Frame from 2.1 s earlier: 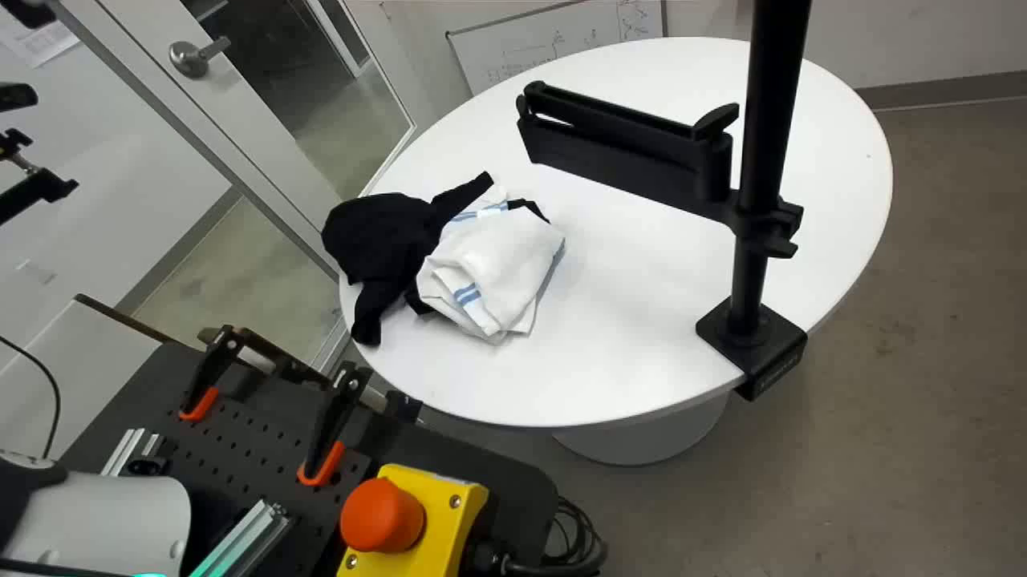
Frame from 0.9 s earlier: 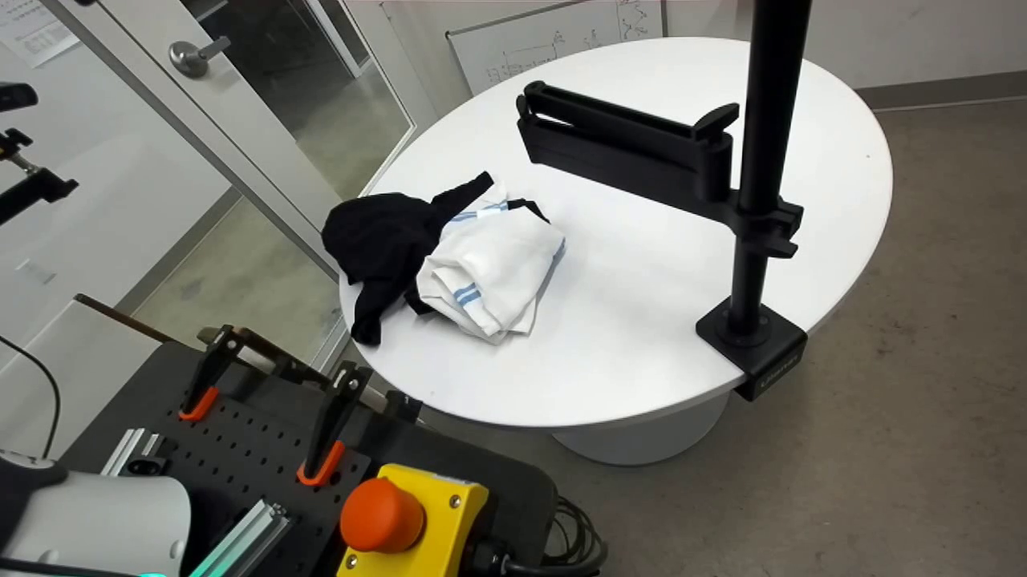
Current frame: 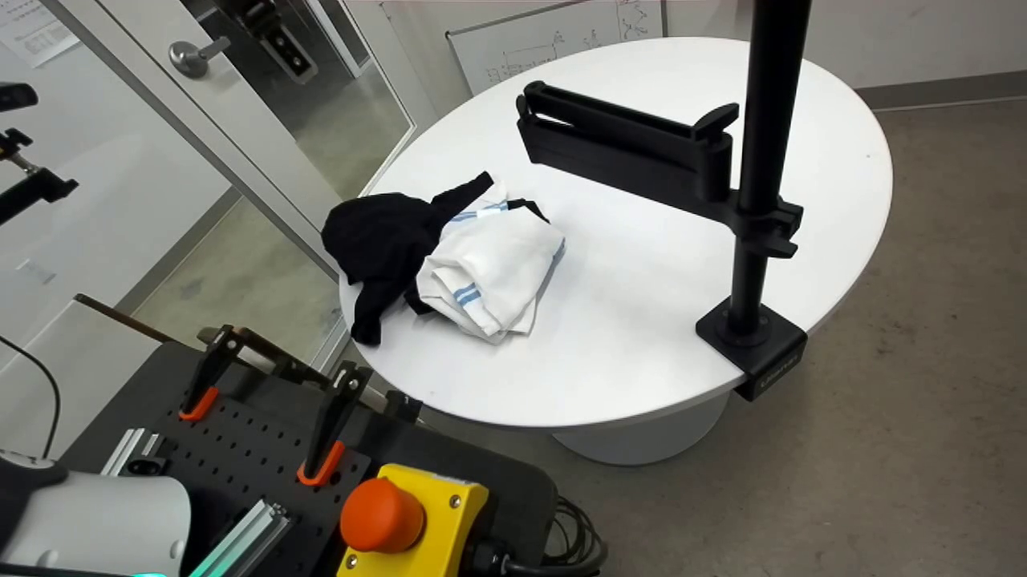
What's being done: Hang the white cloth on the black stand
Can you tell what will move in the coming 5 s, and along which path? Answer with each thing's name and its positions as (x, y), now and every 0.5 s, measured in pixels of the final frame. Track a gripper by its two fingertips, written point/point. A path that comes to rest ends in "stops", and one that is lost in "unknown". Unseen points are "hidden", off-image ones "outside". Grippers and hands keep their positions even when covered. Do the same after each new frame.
white cloth with blue stripes: (491, 266) (491, 266) (491, 266) (491, 266) (491, 266) (492, 267) (492, 267) (491, 265) (481, 256) (449, 223) (424, 178)
gripper: (312, 76)/(295, 66) (386, 130)/(372, 101) (402, 171)/(398, 133) (410, 220)/(411, 180) (434, 255)/(435, 217) (449, 279)/(448, 244) (460, 276)/(458, 258) (460, 262)/(459, 261) (444, 220)/(443, 219) (397, 181)/(397, 179) (369, 134)/(369, 132)

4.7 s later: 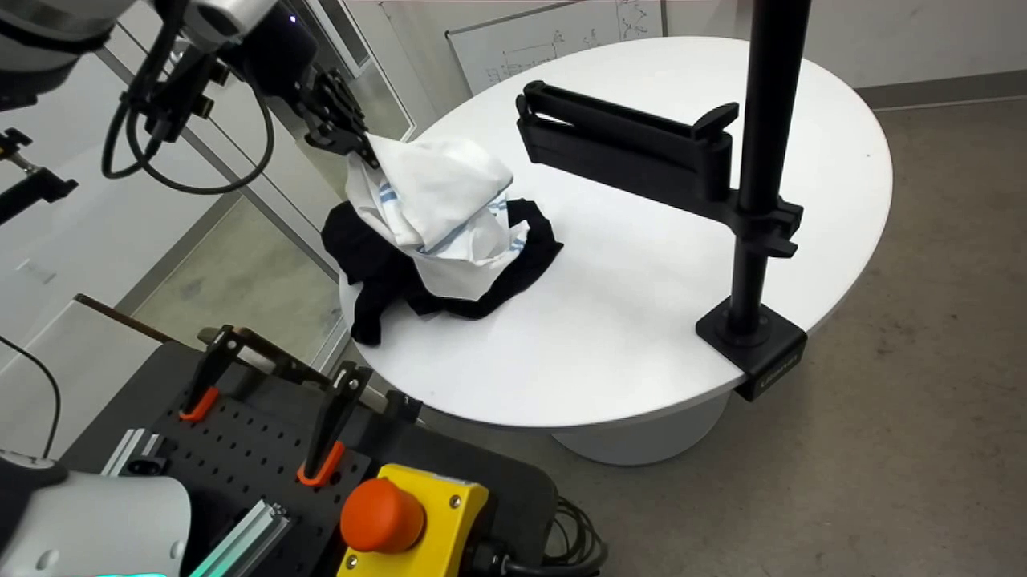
white cloth with blue stripes: (440, 210) (415, 164) (378, 142) (360, 116) (390, 105) (452, 113) (522, 117) (594, 123) (597, 115) (618, 104) (626, 171)
gripper: (385, 164)/(385, 162) (355, 103)/(355, 101) outside outside outside outside outside outside outside outside outside

